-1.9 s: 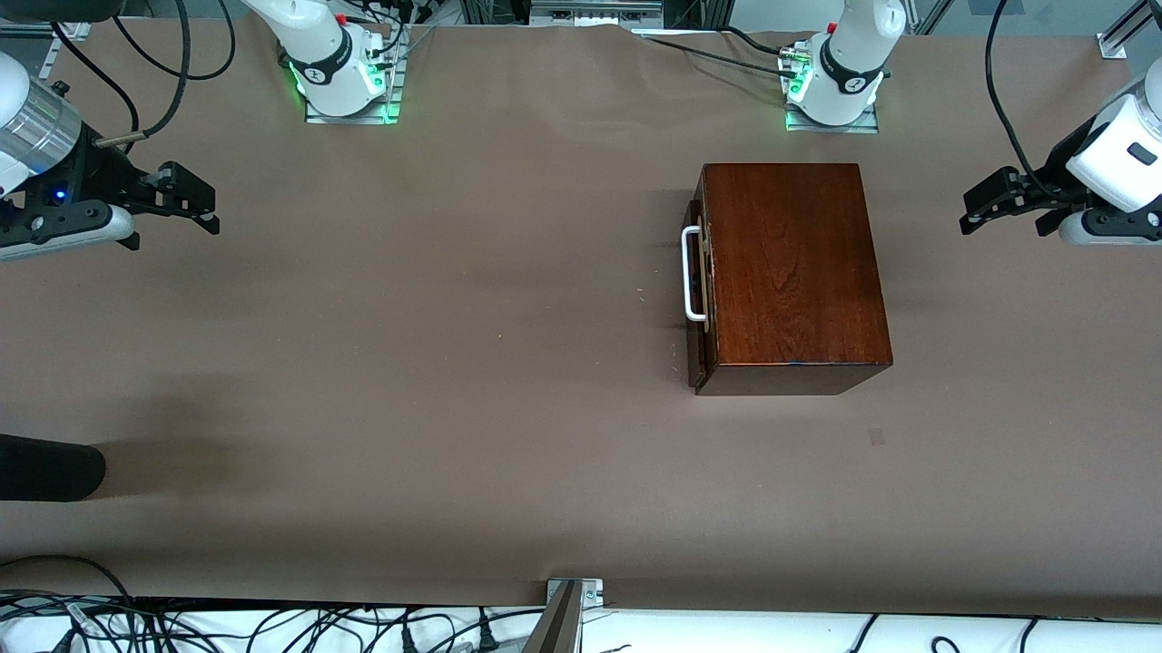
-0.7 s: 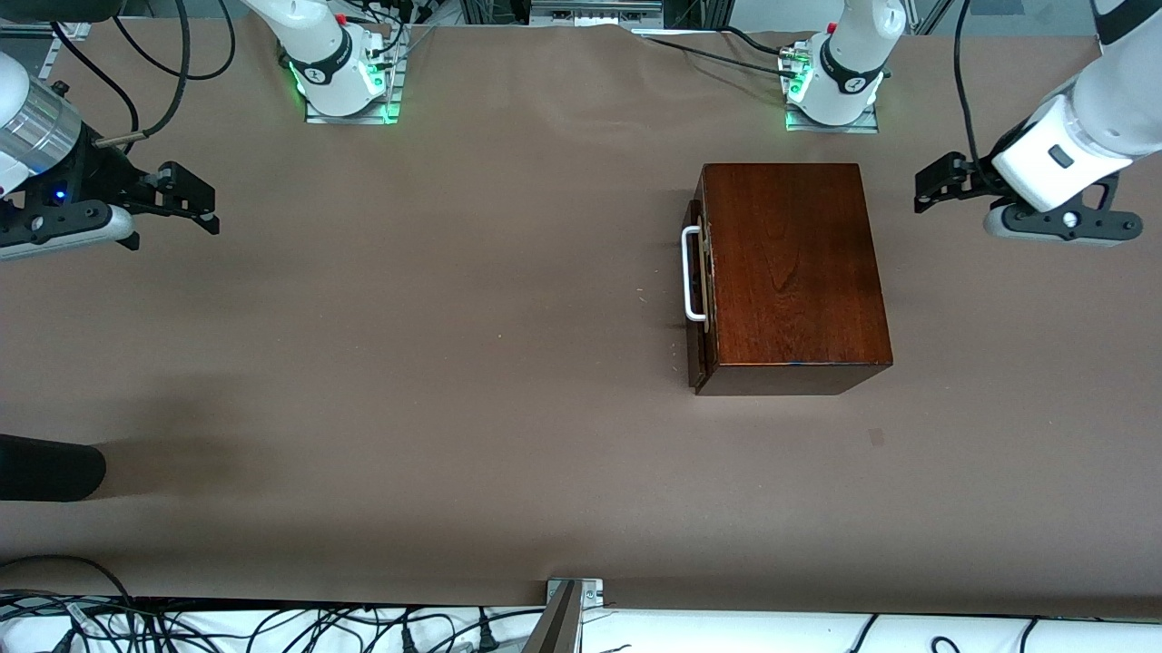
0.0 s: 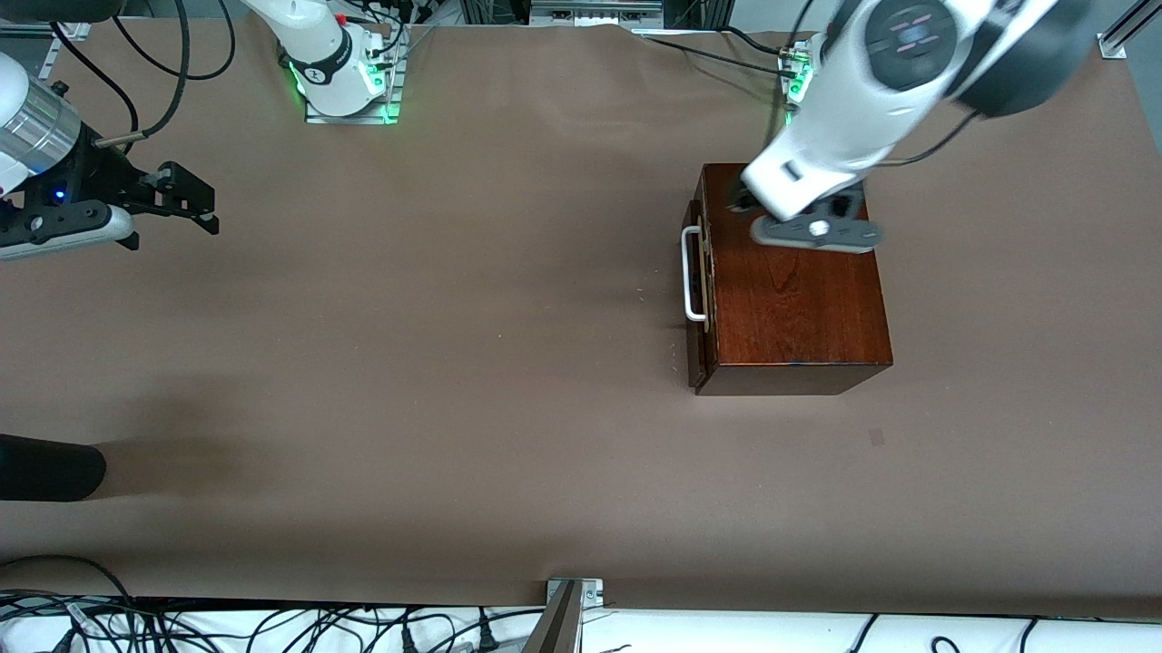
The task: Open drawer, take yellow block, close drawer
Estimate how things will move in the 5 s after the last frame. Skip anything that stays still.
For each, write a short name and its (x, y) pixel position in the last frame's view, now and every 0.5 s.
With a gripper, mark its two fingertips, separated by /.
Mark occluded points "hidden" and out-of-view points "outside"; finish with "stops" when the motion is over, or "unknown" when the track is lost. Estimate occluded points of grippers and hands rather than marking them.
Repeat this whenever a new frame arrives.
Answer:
wooden drawer with white handle: (773, 276) (773, 276) (773, 276) (773, 276) (773, 276) (773, 276) (773, 276) (769, 276) (753, 276) (735, 276) (722, 276)
robot's left gripper: (744, 209)/(810, 215) (655, 231)/(714, 235) (650, 252)/(704, 252) (650, 266)/(702, 266) (648, 273)/(699, 272) (647, 275)/(698, 273) (644, 274)/(694, 271) (644, 274)/(693, 272) (628, 278)/(677, 276) (599, 280)/(648, 278) (584, 278)/(633, 276)

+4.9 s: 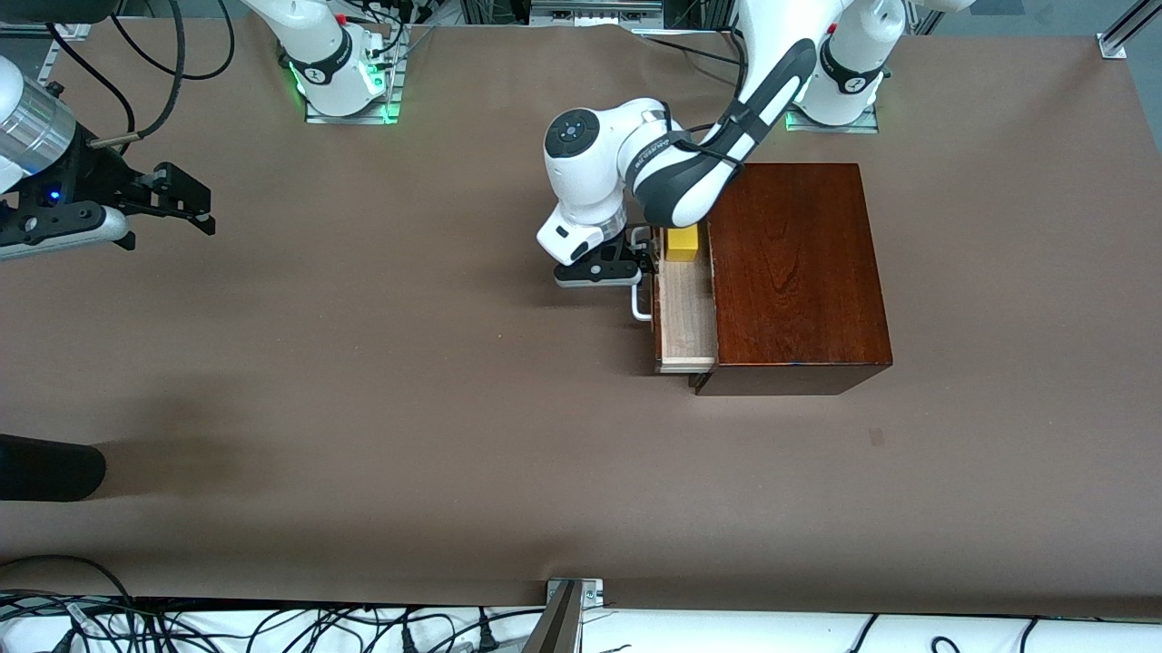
robot's left gripper: (587, 279)/(636, 277) (588, 273)/(639, 270) (642, 250)/(703, 248) (816, 261)/(888, 270) (930, 255)/(1004, 268) (948, 235)/(1022, 246) stops
robot's right gripper: (135, 244)/(208, 230) (133, 244)/(206, 231) (136, 249)/(209, 236) (174, 267)/(243, 252) (223, 286)/(286, 267) (392, 266)/(443, 226) (592, 244)/(610, 196) (655, 245)/(662, 198) (664, 254)/(667, 210) (673, 257)/(674, 213) (679, 257)/(680, 214)

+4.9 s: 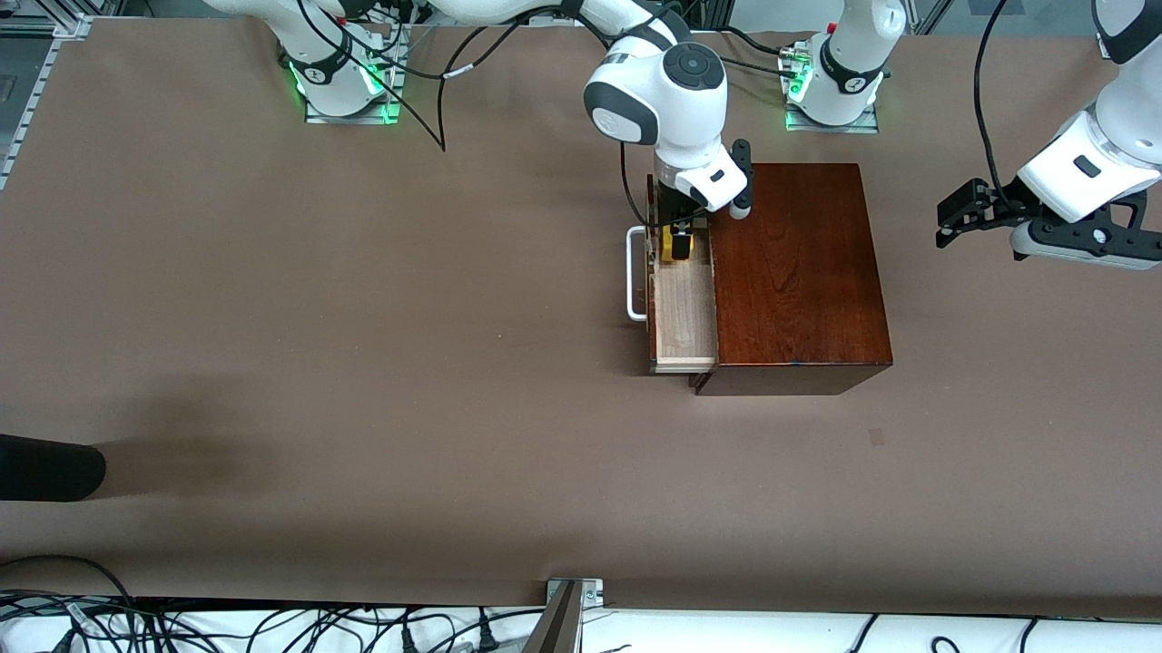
yellow block: (677, 241) (676, 241) (676, 241) (640, 242) (582, 243) (437, 299) (337, 324) (324, 324) stops
robot's left gripper: (945, 237)/(1019, 249) (945, 237)/(1019, 249) (945, 237)/(1019, 249) (945, 237)/(1018, 249) (939, 236)/(1013, 249) (819, 199)/(883, 229) (678, 168)/(719, 215) (603, 183)/(626, 234) (607, 224)/(601, 276) (627, 240)/(614, 289) (647, 240)/(636, 289)
robot's right gripper: (679, 257)/(681, 214) (677, 260)/(678, 220) (673, 259)/(674, 234) (675, 242)/(679, 216) (584, 253)/(599, 223) (414, 312)/(446, 284) (305, 332)/(339, 317) (301, 327)/(331, 321) (309, 316)/(336, 314) (312, 321)/(339, 320) (308, 325)/(340, 324)

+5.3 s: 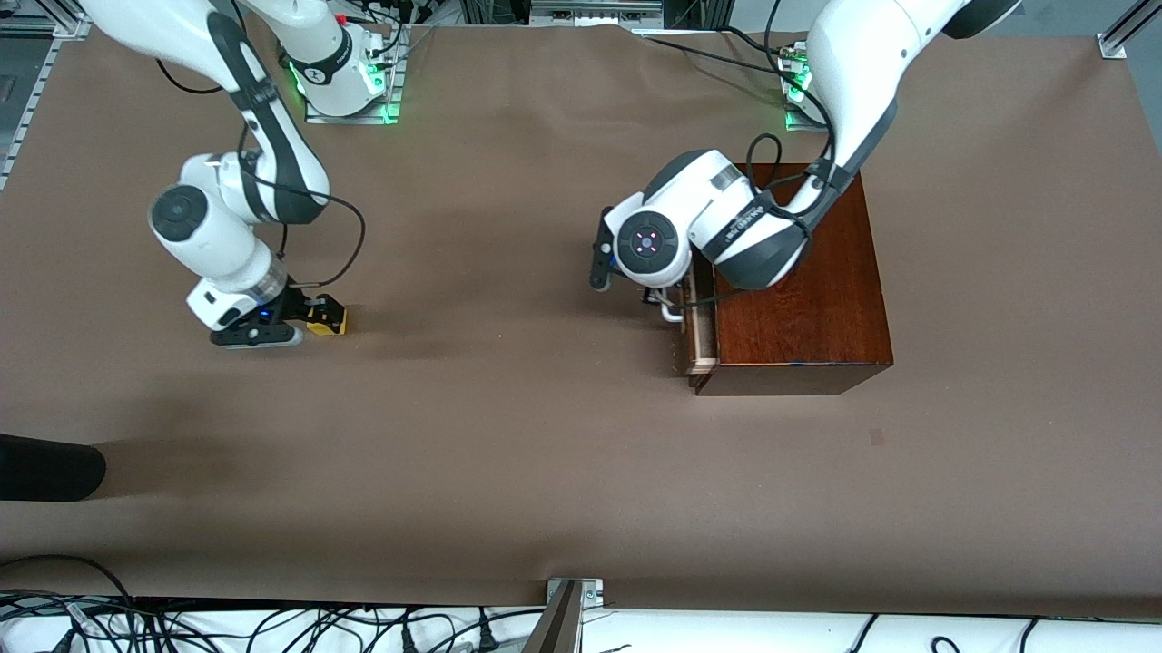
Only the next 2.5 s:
robot's left gripper: (669, 240)/(660, 290) (691, 245)/(683, 296) (701, 247)/(699, 304) (832, 230)/(851, 295) (921, 231)/(983, 273) (948, 217)/(1023, 221)
robot's right gripper: (285, 332)/(333, 330) (224, 312)/(285, 306) (169, 264)/(241, 255) (148, 243)/(220, 237) (147, 236)/(220, 229) (139, 245)/(212, 240)

